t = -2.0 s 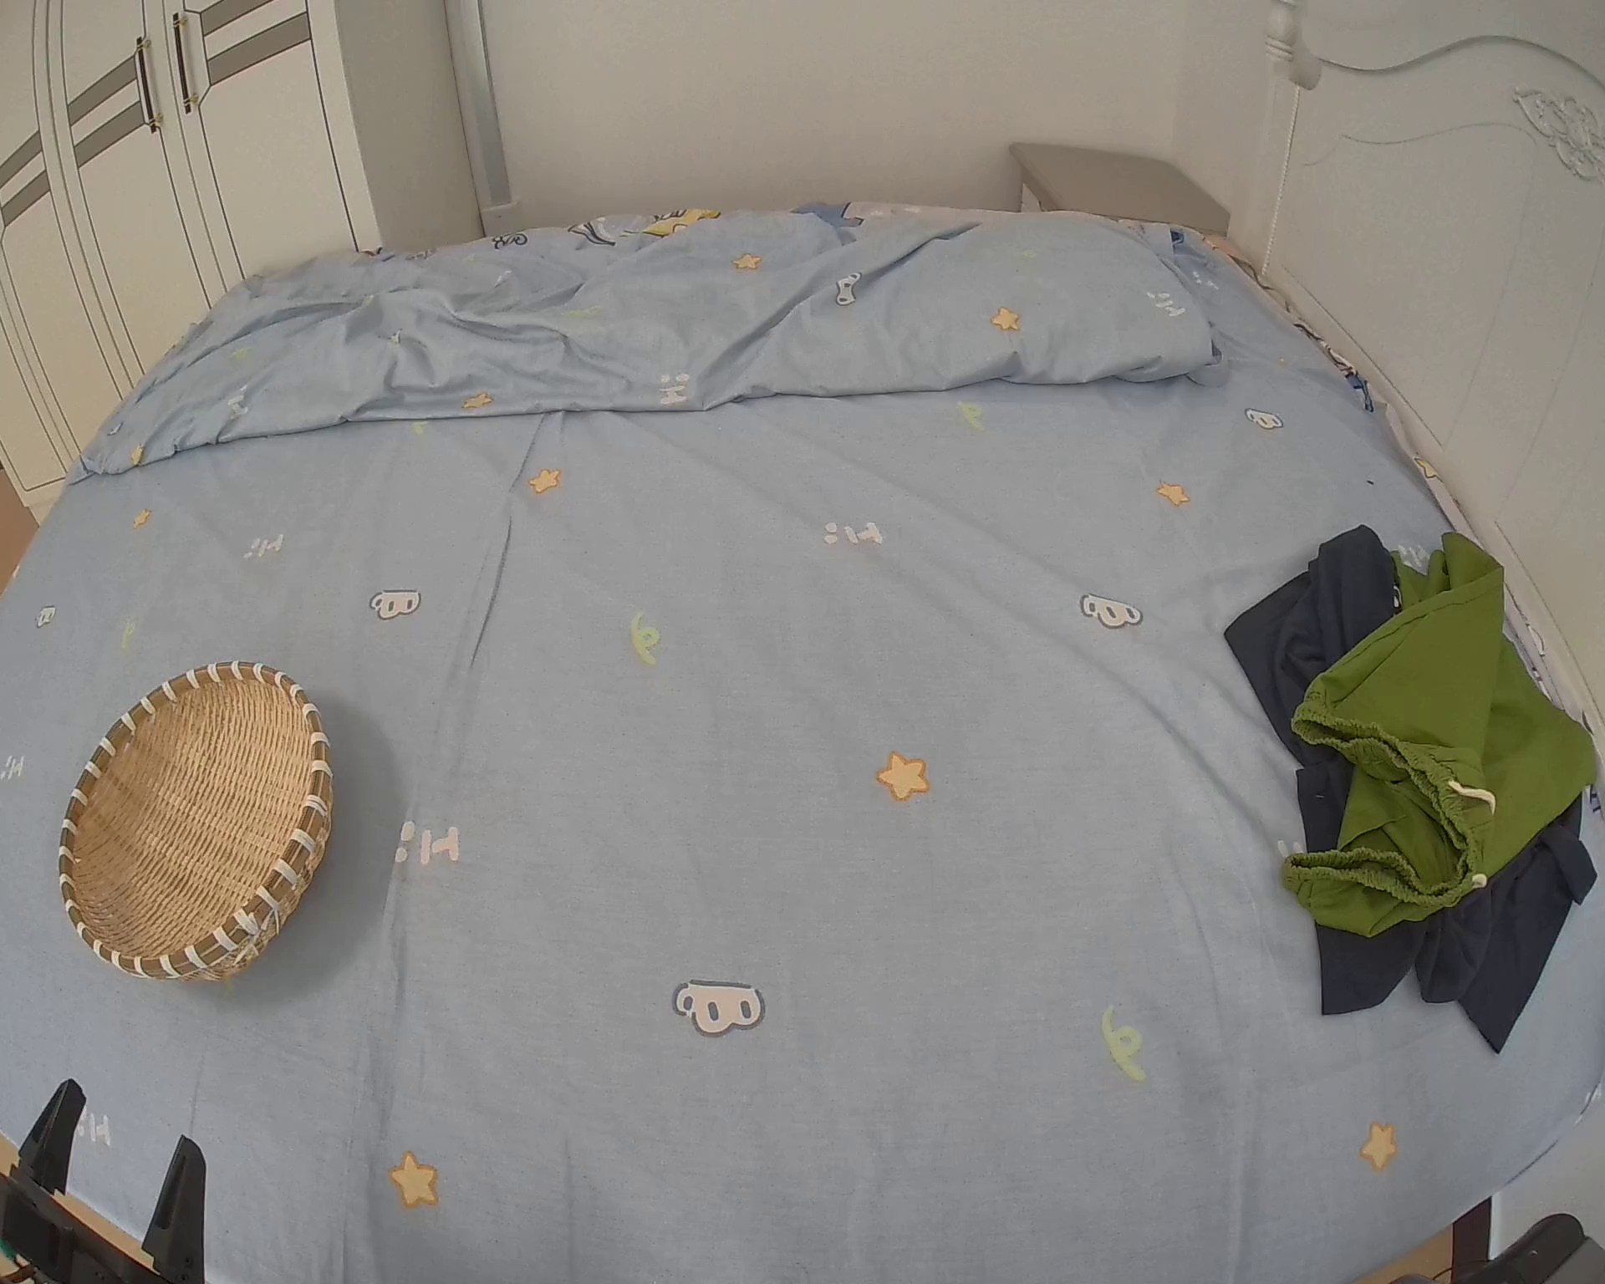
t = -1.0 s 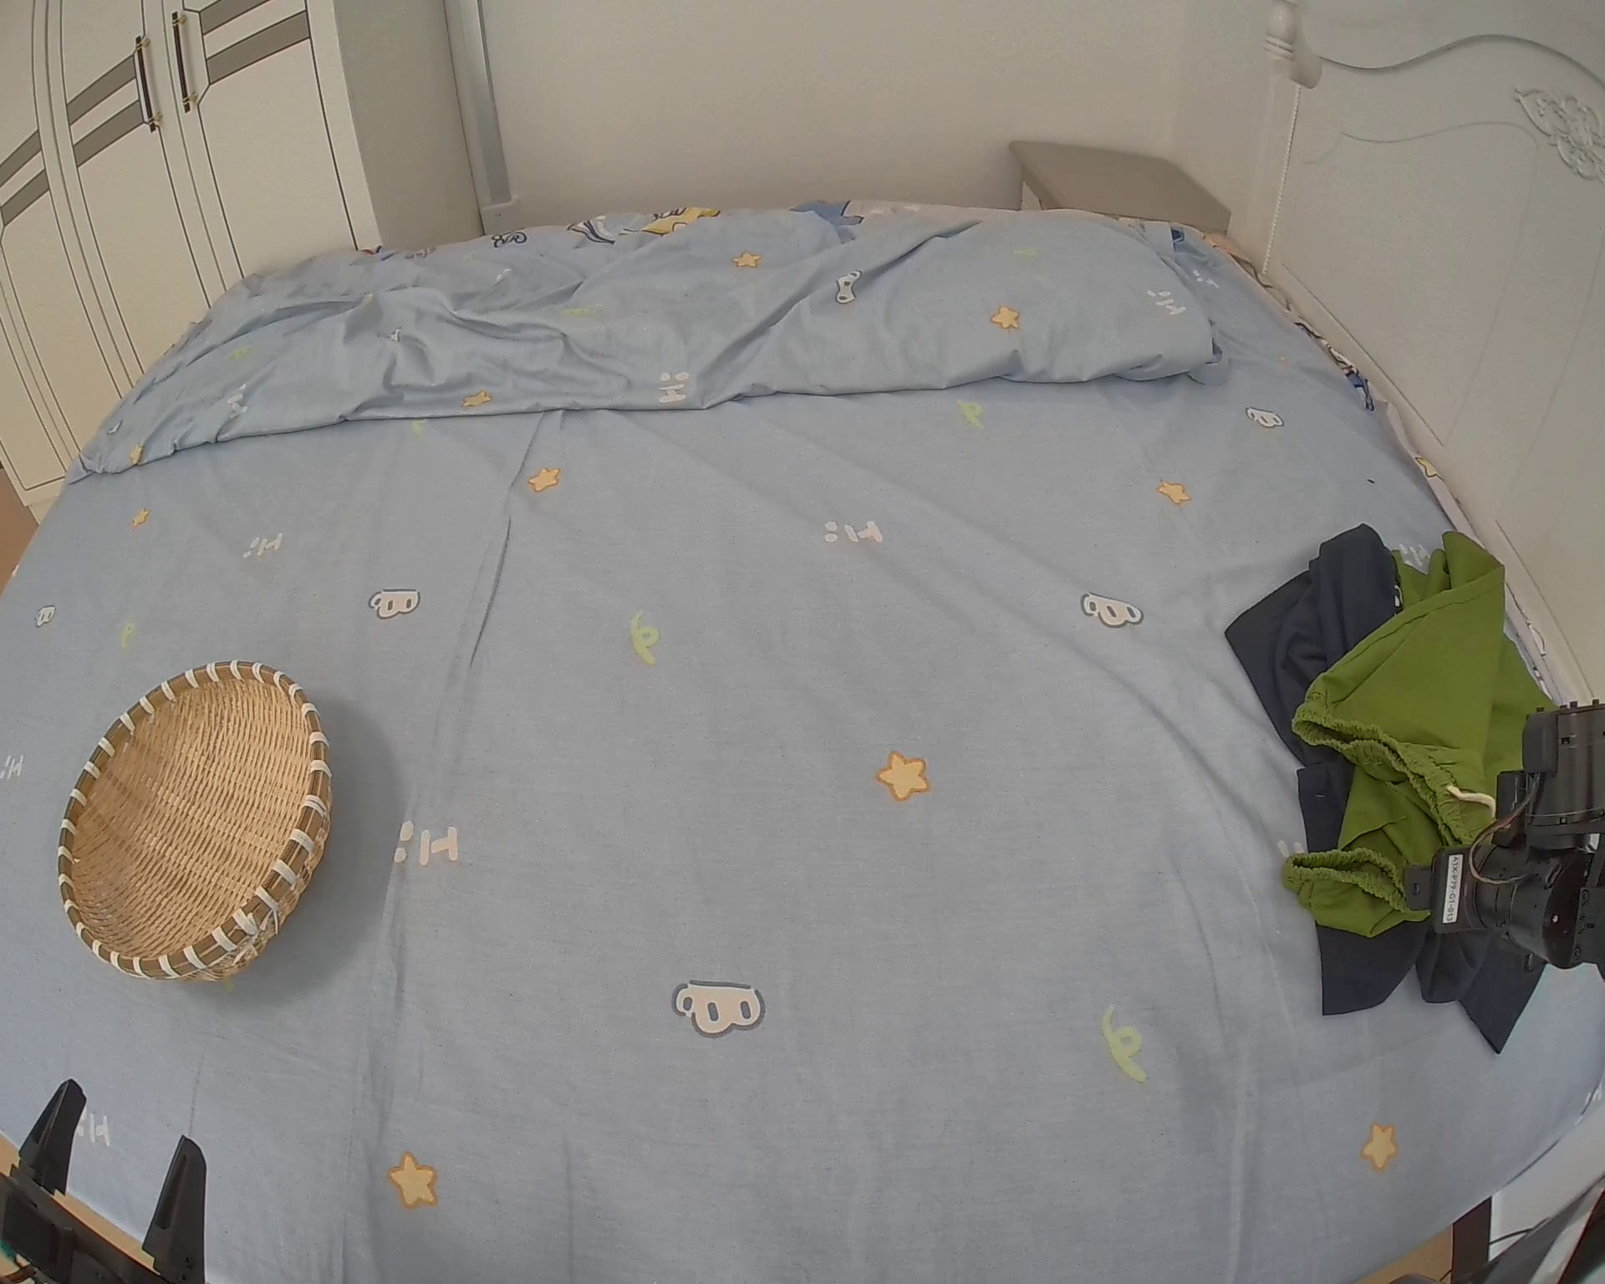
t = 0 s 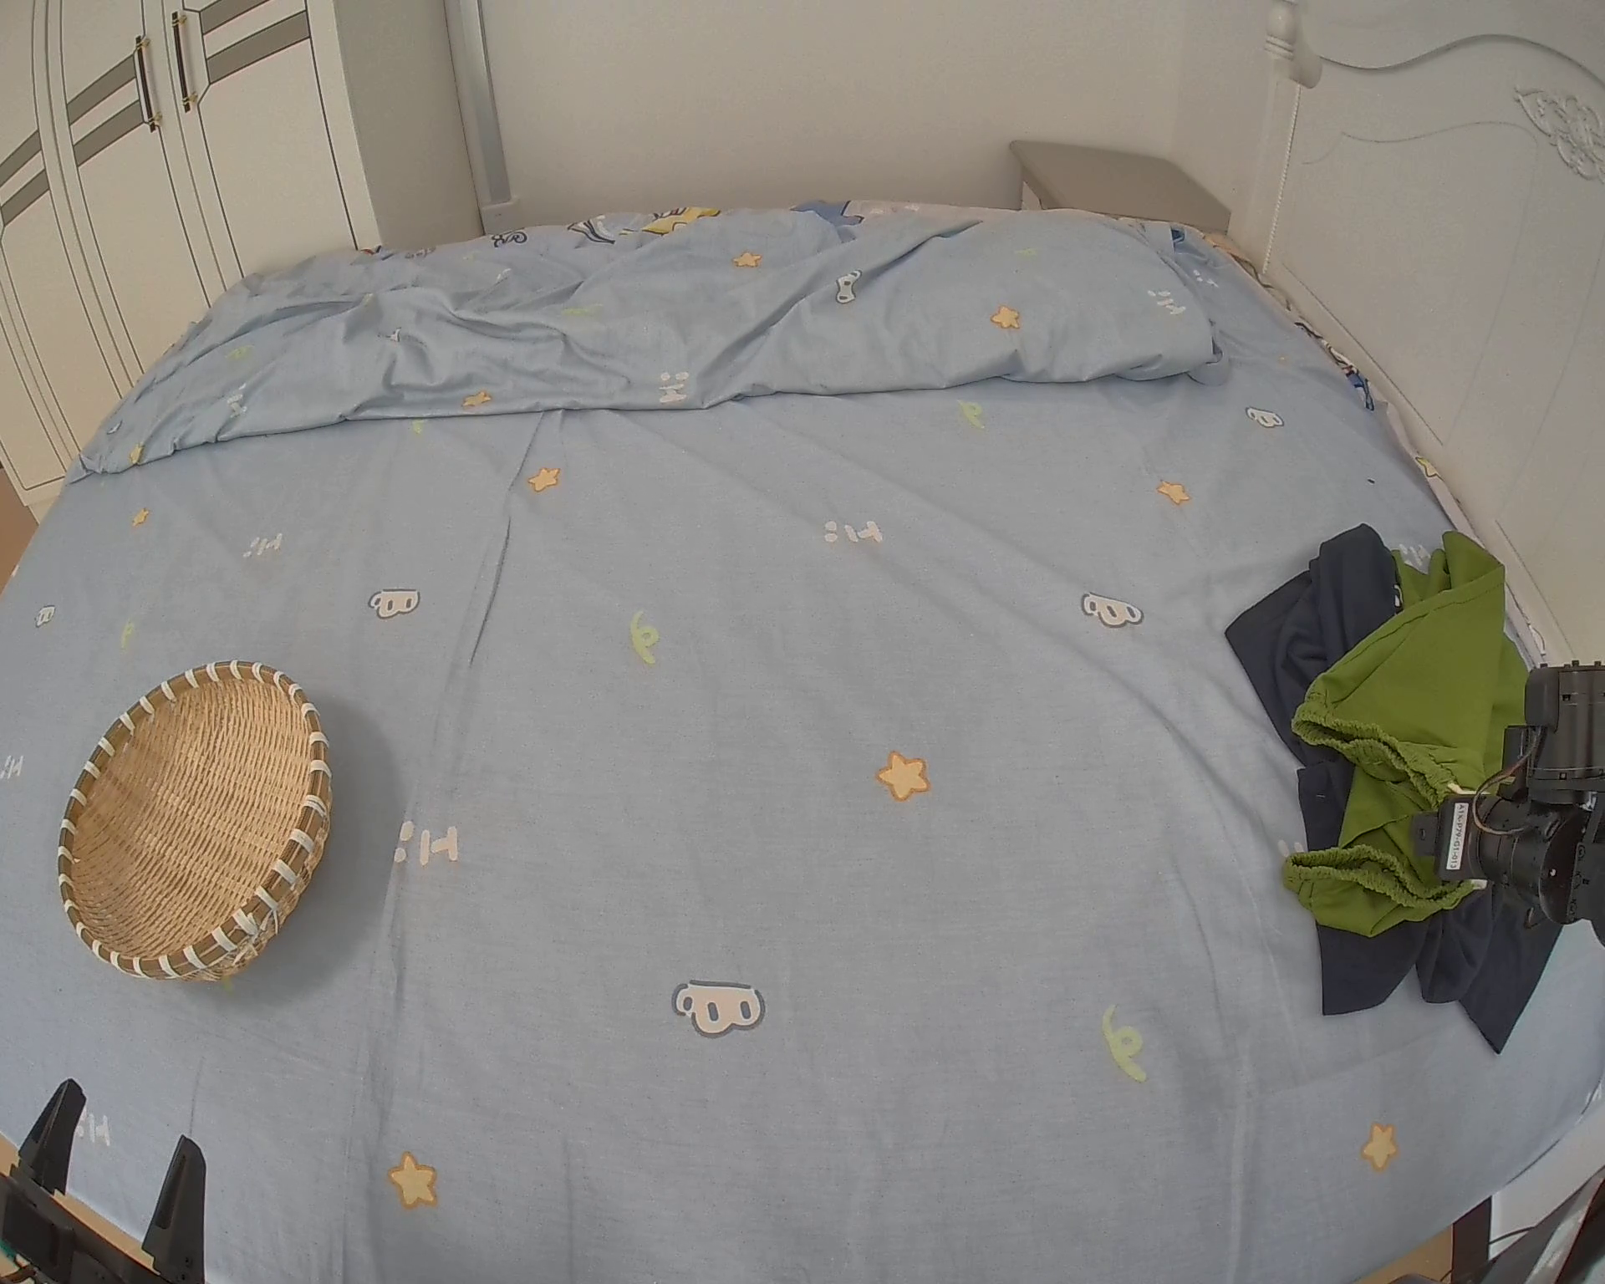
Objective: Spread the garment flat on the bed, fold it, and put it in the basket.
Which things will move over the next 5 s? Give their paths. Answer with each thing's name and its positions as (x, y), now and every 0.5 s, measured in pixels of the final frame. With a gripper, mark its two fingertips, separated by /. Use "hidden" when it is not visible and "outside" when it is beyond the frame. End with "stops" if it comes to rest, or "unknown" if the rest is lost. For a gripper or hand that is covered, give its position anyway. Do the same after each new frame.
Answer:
green drawstring shorts: (1437, 742) (1440, 742) (1435, 740) (1409, 745) (1223, 770) (1037, 795) (887, 817) (882, 827) stops
robot's left gripper: (71, 1076)/(181, 1135) (71, 1075)/(181, 1135) (71, 1076)/(181, 1135) (71, 1076)/(181, 1135) (71, 1076)/(181, 1135) (71, 1076)/(181, 1135) (71, 1076)/(181, 1135) (71, 1076)/(182, 1135) (23, 1024)/(117, 1100) (177, 927)/(225, 938) (405, 933)/(467, 927)
robot's right gripper: (1411, 823)/(1513, 818) (1434, 825)/(1472, 823) (1441, 778)/(1453, 778) (1313, 669)/(1327, 672) (1114, 595)/(1132, 600) (764, 520)/(787, 528) (582, 604)/(644, 618) (547, 663)/(725, 691) (826, 609)/(976, 668) (1078, 668)/(1186, 733) (1192, 661)/(1280, 734)

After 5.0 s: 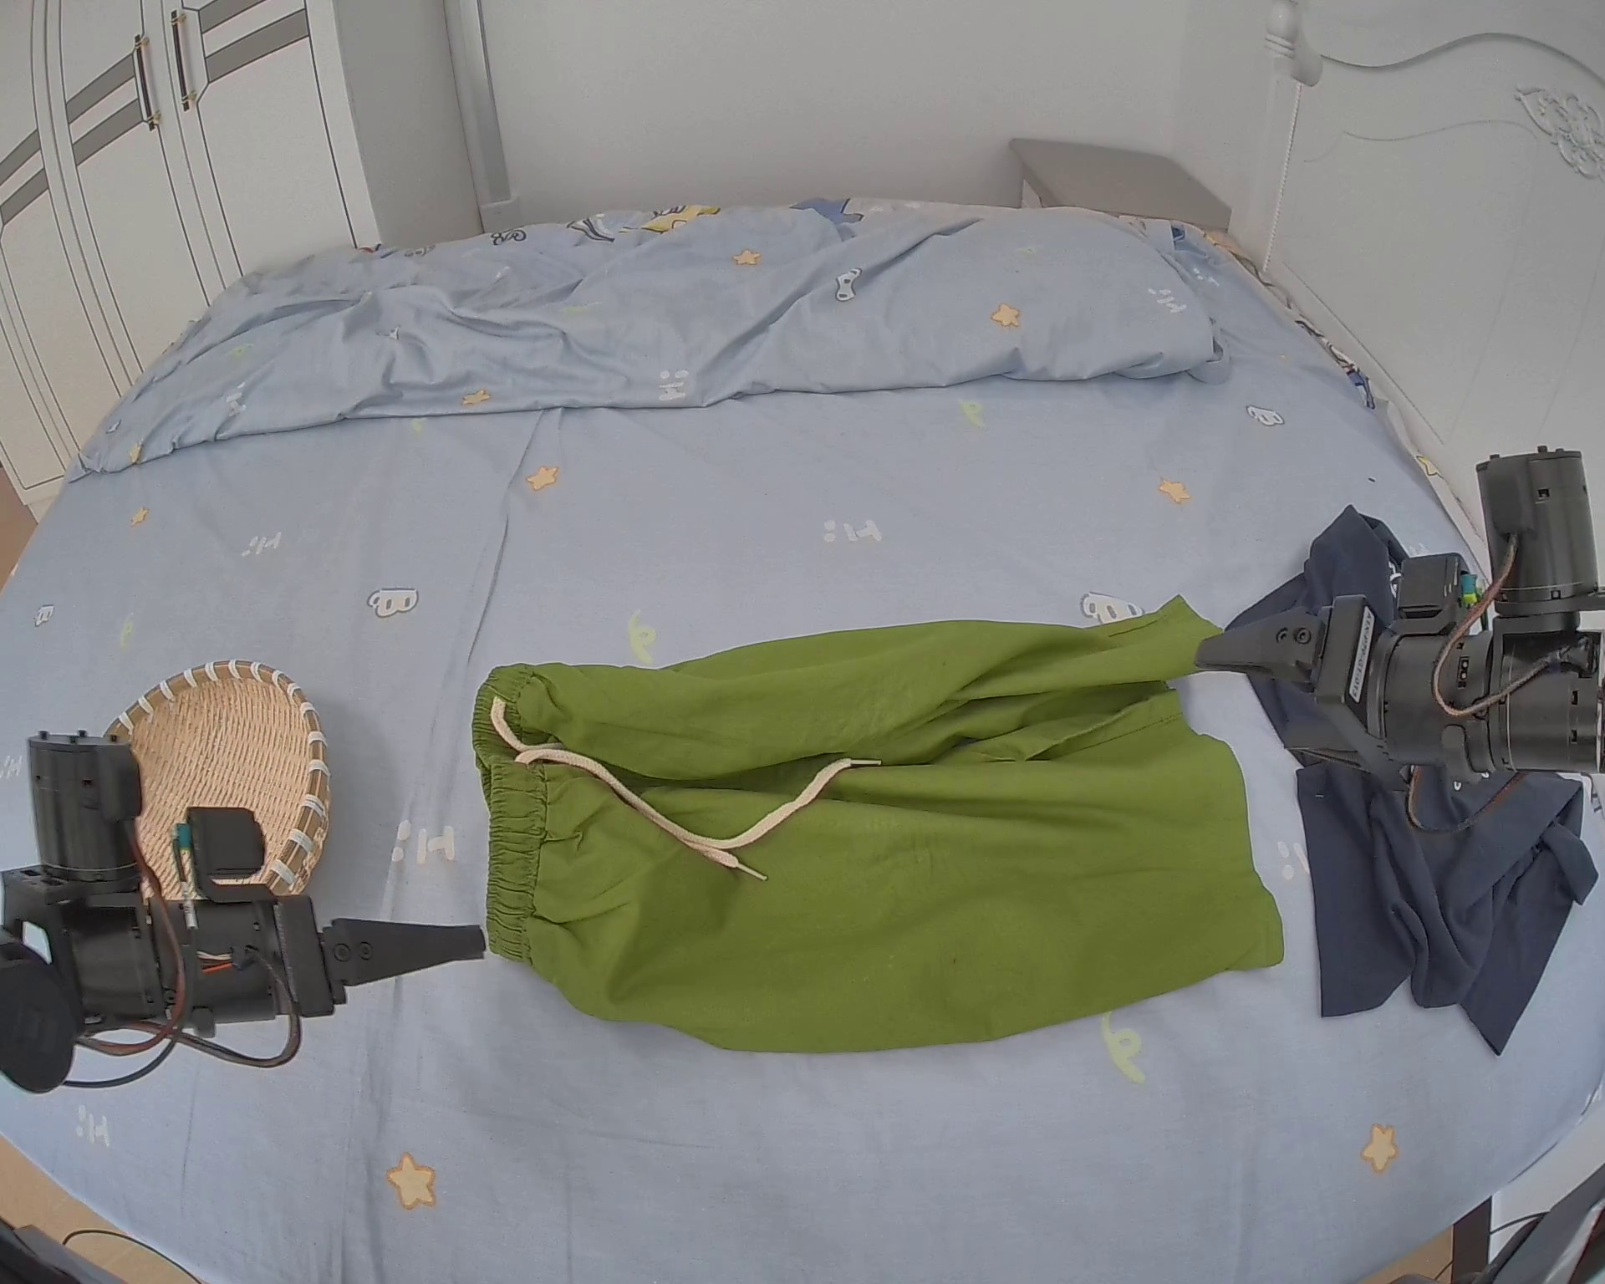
green drawstring shorts: (878, 838) (878, 838) (878, 838) (875, 840) (859, 850) (843, 860) (830, 868) (830, 868) (830, 868) (829, 880) (826, 912)
robot's left gripper: (405, 933)/(467, 927) (474, 952)/(526, 941) (495, 921)/(547, 908) (525, 918)/(560, 911) (514, 930)/(519, 926) (455, 953)/(459, 947) (452, 954)/(457, 948) (455, 954)/(460, 948) (455, 956)/(459, 950) (450, 953)/(454, 947) (428, 1036)/(433, 1028)
robot's right gripper: (1192, 661)/(1280, 734) (1227, 664)/(1307, 738) (1235, 660)/(1314, 735) (1236, 660)/(1315, 734) (1241, 668)/(1320, 743) (1257, 851)/(1322, 879) (1222, 951)/(1273, 963) (1172, 981)/(1219, 993) (1153, 969)/(1196, 990) (1192, 972)/(1195, 974) (1219, 1031)/(1222, 1034)

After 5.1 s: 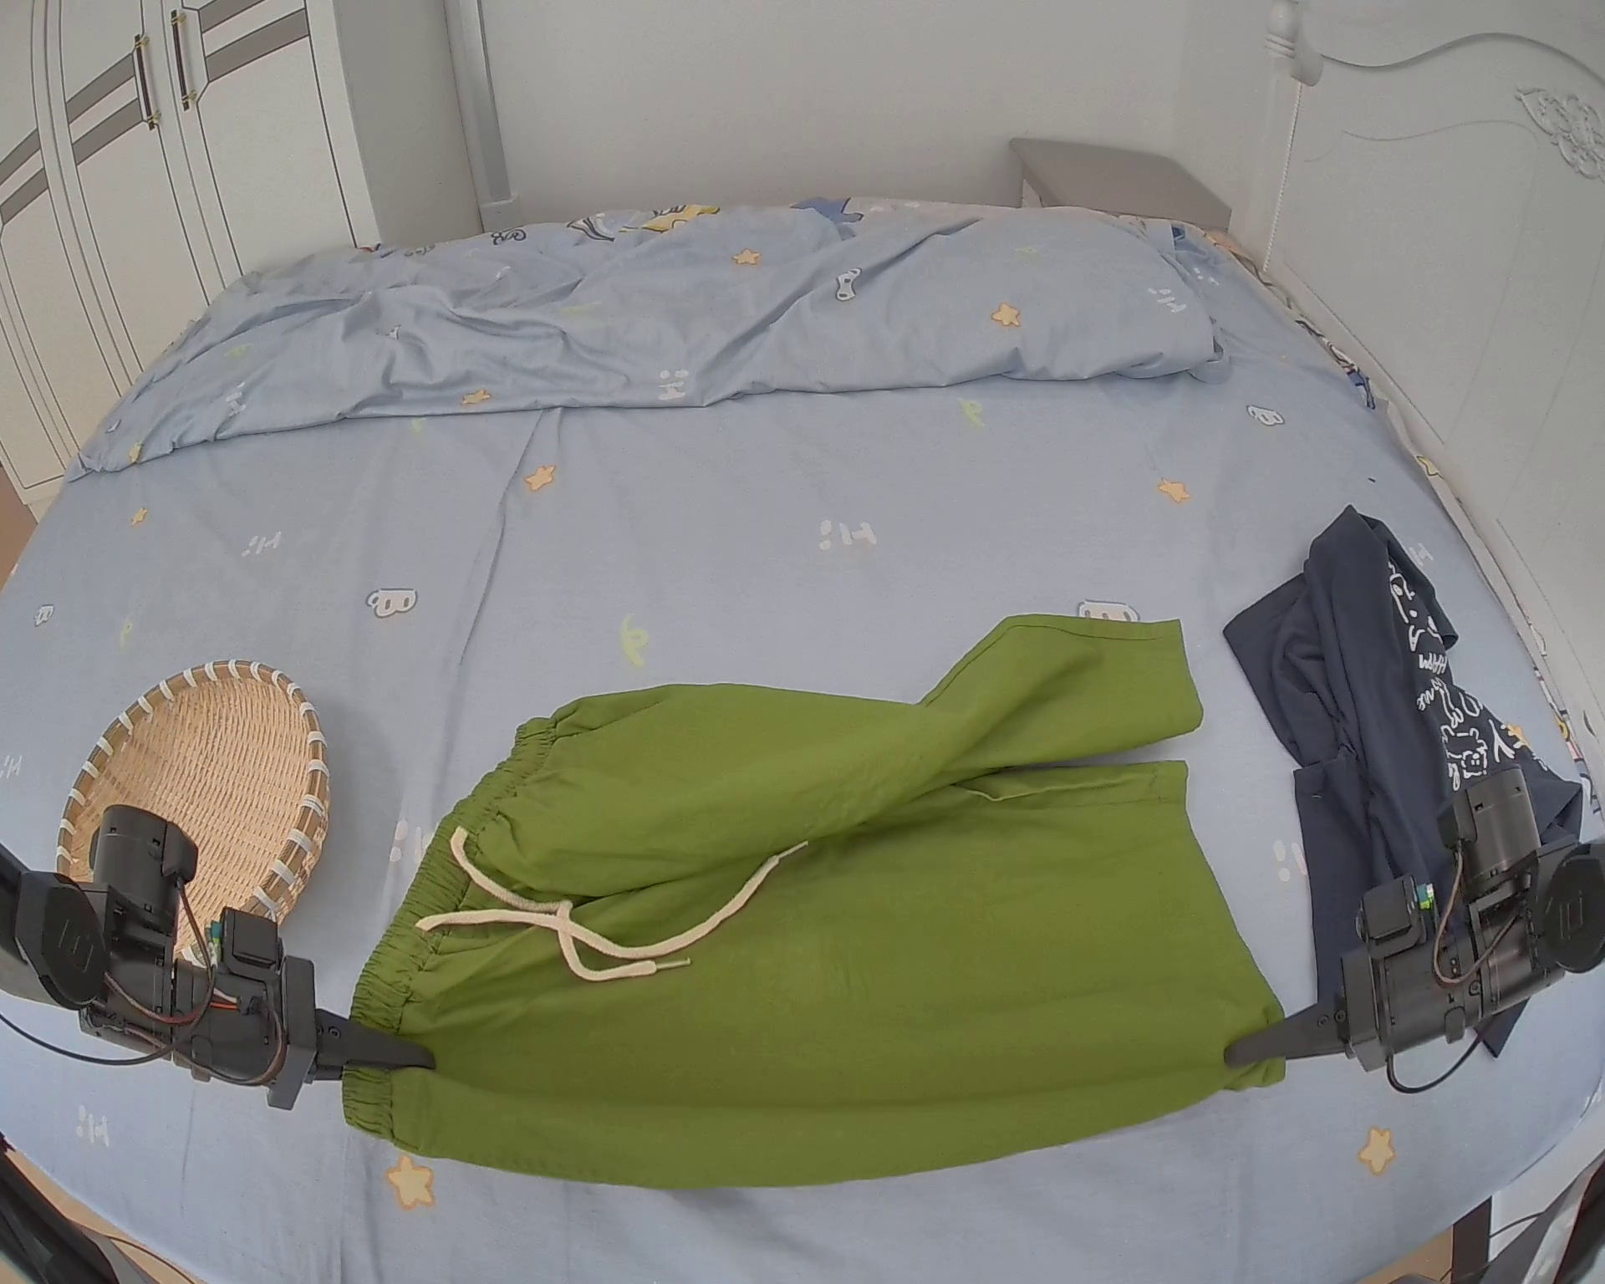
green drawstring shorts: (825, 918) (828, 1008) (838, 1016) (838, 1016) (838, 1016) (838, 1016) (838, 1016) (838, 1016) (828, 1008) (817, 998) (805, 988)
robot's left gripper: (415, 1055)/(420, 1049) (403, 1172)/(407, 1169) (406, 1190)/(430, 1181) (375, 1158)/(423, 1121) (344, 850)/(389, 775) (407, 791)/(462, 725) (458, 787)/(518, 729) (493, 813)/(550, 762) (520, 803)/(529, 796) (448, 727)/(456, 718) (448, 717)/(455, 708)
robot's right gripper: (1225, 1053)/(1229, 1055) (1240, 1200)/(1244, 1199) (1235, 1222)/(1249, 1218) (1231, 1185)/(1279, 1169) (1296, 851)/(1341, 841) (1290, 721)/(1338, 716) (1231, 745)/(1283, 734) (1223, 754)/(1276, 742) (1224, 752)/(1277, 741) (1232, 713)/(1286, 709) (1175, 620)/(1233, 631)

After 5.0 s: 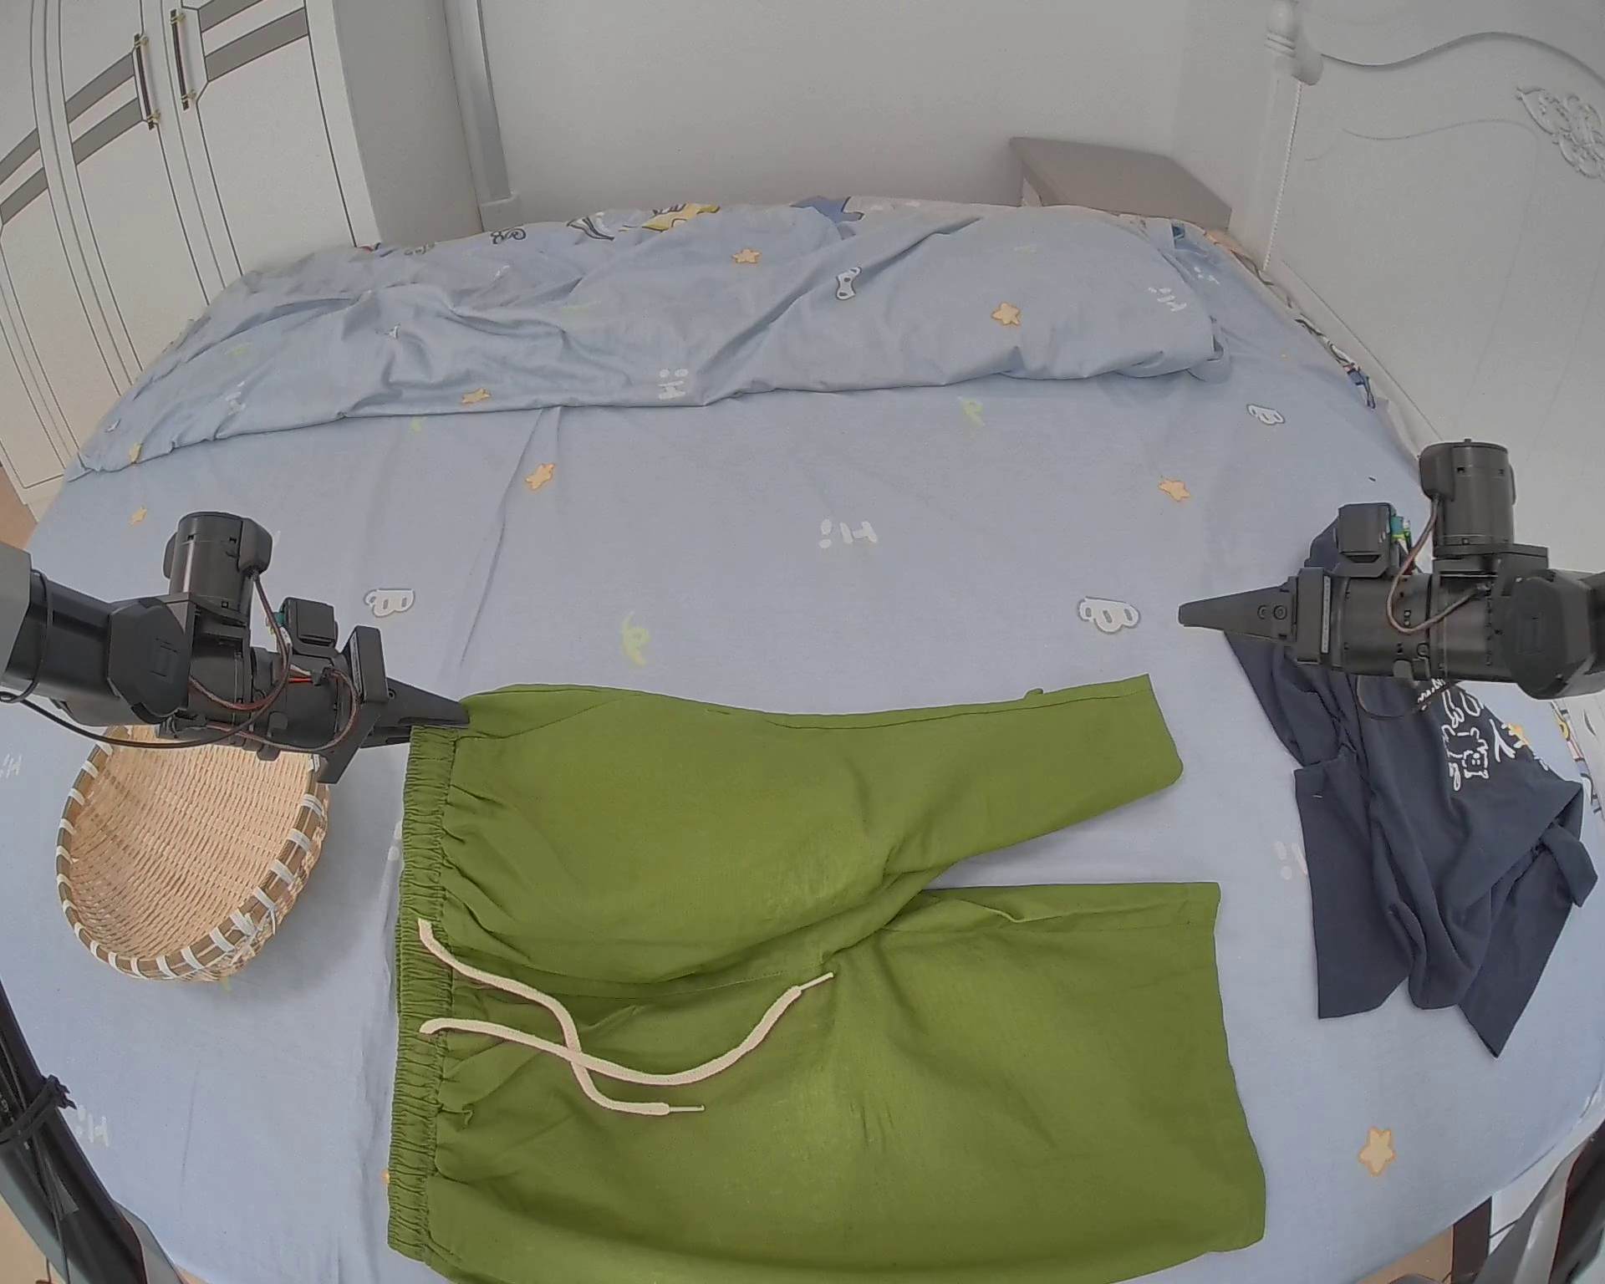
green drawstring shorts: (805, 988) (805, 988) (805, 988) (807, 984) (815, 964) (823, 944) (828, 942) (822, 933) (815, 919) stops
robot's left gripper: (448, 717)/(455, 708) (448, 719)/(455, 711) (449, 721)/(456, 712) (449, 721)/(456, 713) (447, 721)/(454, 712) (431, 699)/(438, 690) (421, 685)/(428, 676) (420, 672)/(427, 663) (421, 657)/(428, 649) (421, 646)/(428, 639) (421, 670)/(444, 645)
robot's right gripper: (1175, 620)/(1233, 631) (1108, 676)/(1168, 683) (1088, 690)/(1147, 694) (1111, 697)/(1115, 698) (1146, 636)/(1150, 637) (1231, 619)/(1234, 618) (1292, 676)/(1294, 674) (1221, 603)/(1225, 603) (1138, 547)/(1142, 548) (1102, 574)/(1106, 575) (1091, 589)/(1105, 592)

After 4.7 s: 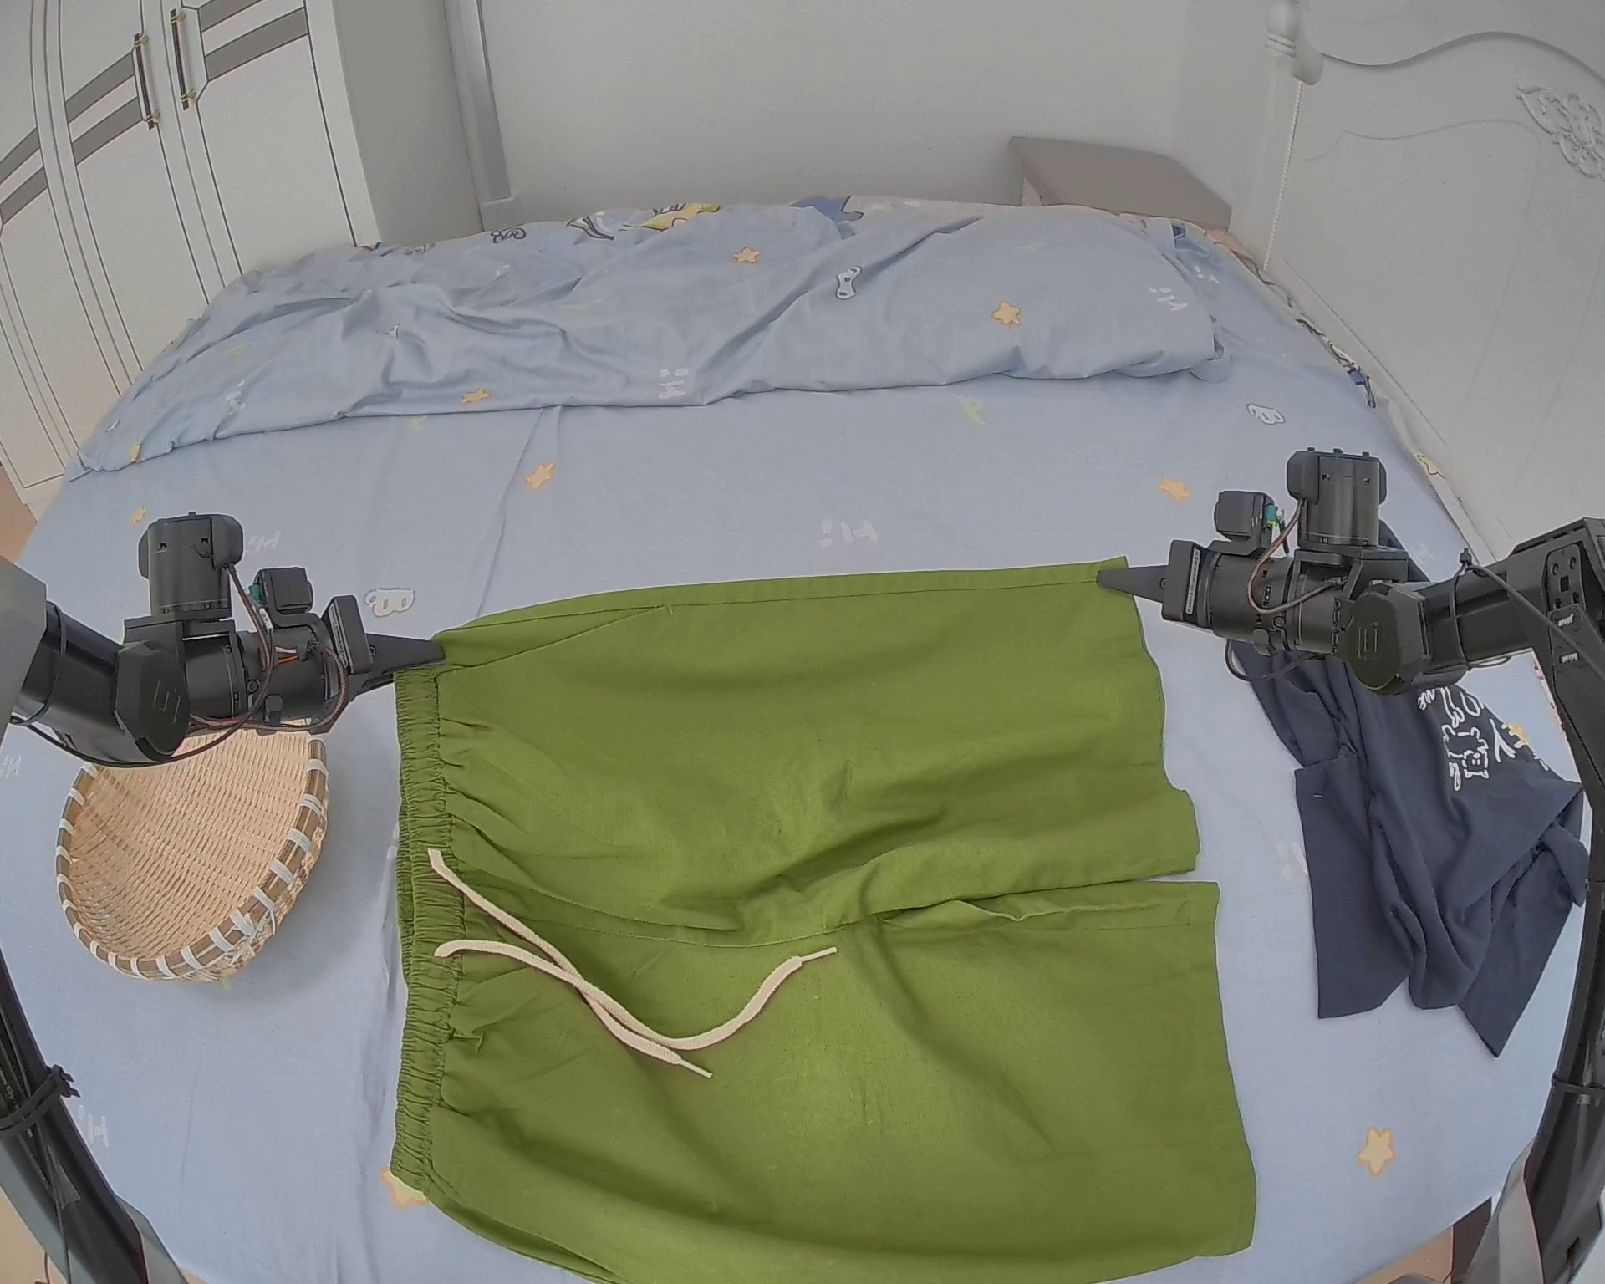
robot's left gripper: (422, 653)/(429, 646) (411, 681)/(462, 627) (398, 678)/(448, 612) (397, 949)/(446, 881) (393, 1161)/(457, 1157) (394, 1171)/(458, 1165) (427, 1166)/(444, 1164) (404, 1165)/(411, 1163) stops
robot's right gripper: (1098, 582)/(1102, 583) (1068, 583)/(1123, 598) (1102, 587)/(1167, 609) (1178, 789)/(1245, 804) (1190, 951)/(1263, 935) (1193, 959)/(1267, 937) (1193, 957)/(1267, 936) (1198, 1061)/(1274, 1033) (1199, 1227)/(1275, 1178) (1163, 1252)/(1229, 1205) (1140, 1266)/(1197, 1226)

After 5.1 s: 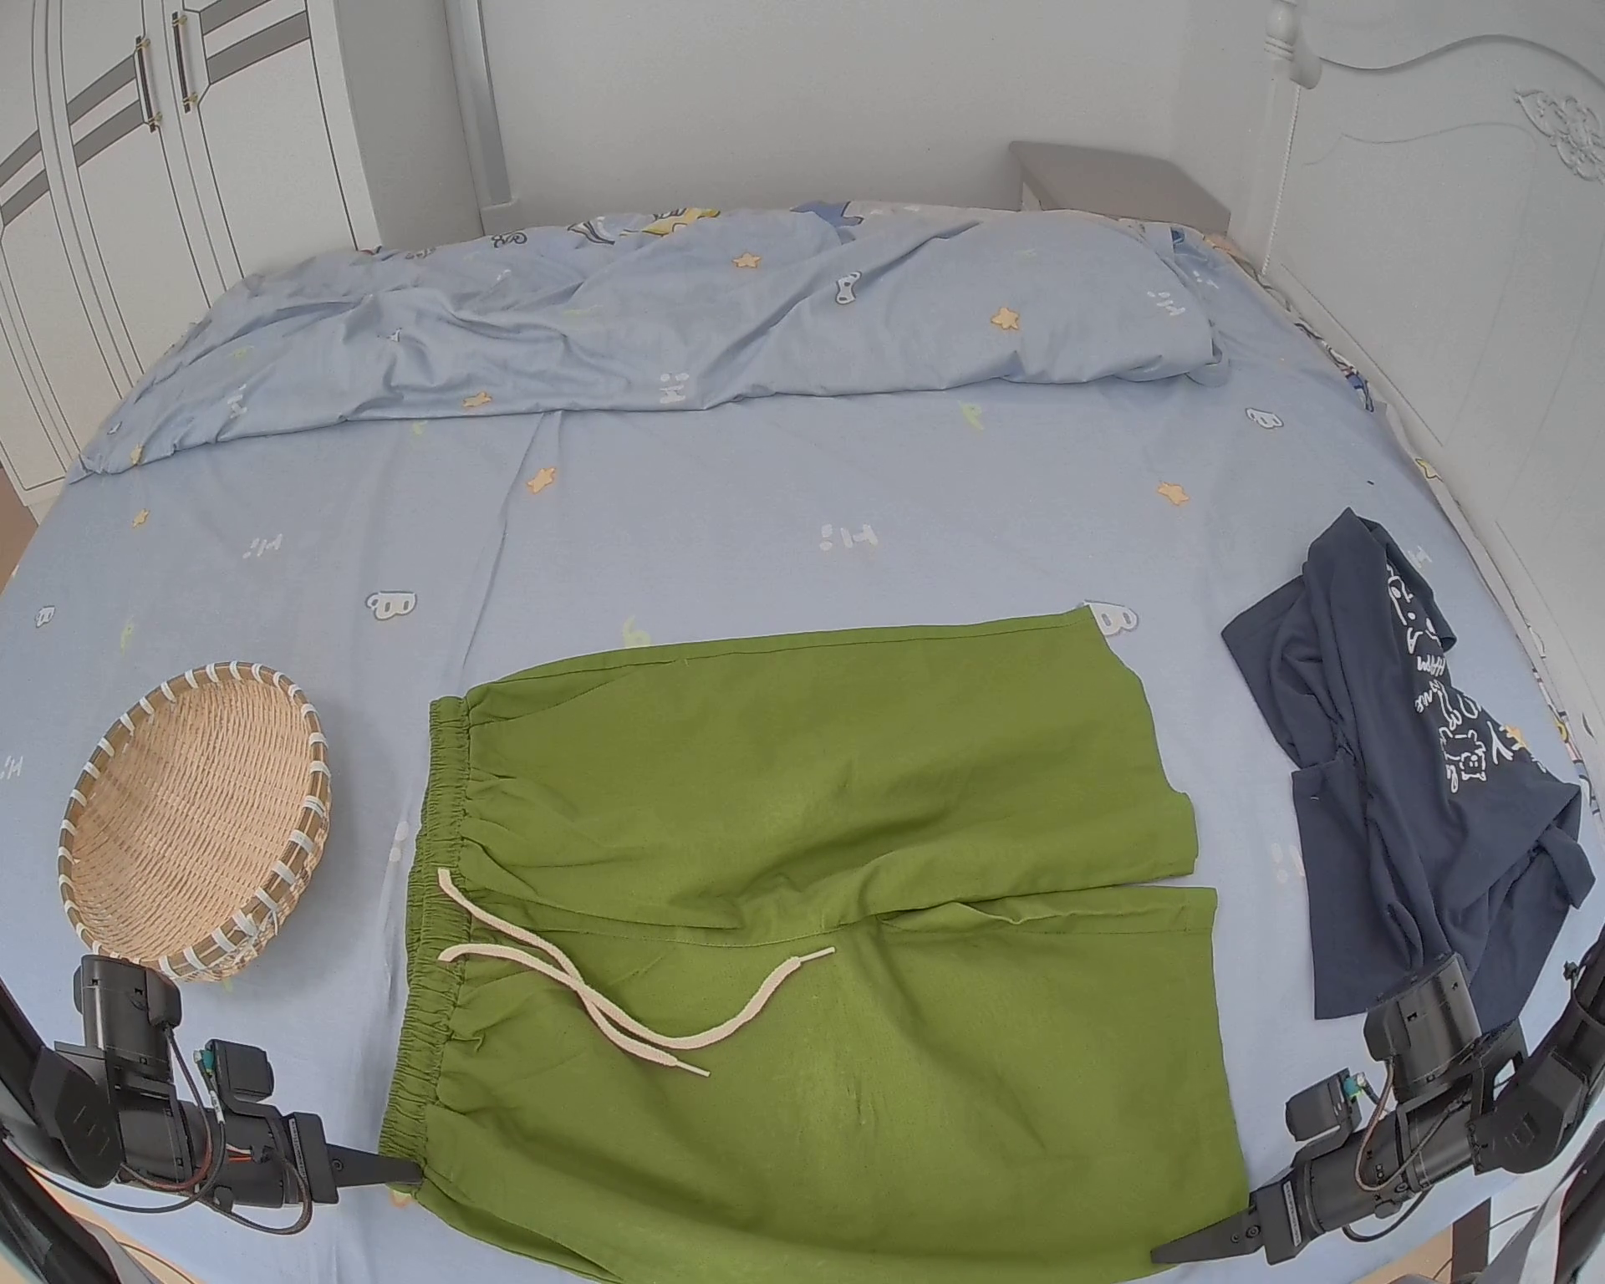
green drawstring shorts: (815, 945) (826, 963) (831, 973) (826, 942) (823, 865) (807, 805) (828, 777) (816, 791) (807, 802) (807, 799) (807, 785)
robot's left gripper: (402, 1162)/(408, 1161) (403, 1171)/(409, 1169) (410, 1215)/(416, 1215) (379, 1198)/(385, 1195) (331, 983)/(337, 976) (364, 758)/(370, 748) (391, 720)/(397, 711) (398, 729)/(405, 717) (398, 764)/(454, 667) (451, 722)/(506, 624) (466, 680)/(513, 582)
robot's right gripper: (1147, 1264)/(1194, 1232) (1193, 1267)/(1200, 1263) outside/(1237, 1282) (1223, 1169)/(1230, 1165) (1232, 861)/(1239, 860) (1192, 638)/(1199, 642) (1140, 575)/(1147, 578) (1107, 617)/(1116, 621) (1057, 632)/(1136, 657) (1093, 654)/(1167, 682) (1118, 621)/(1191, 652)

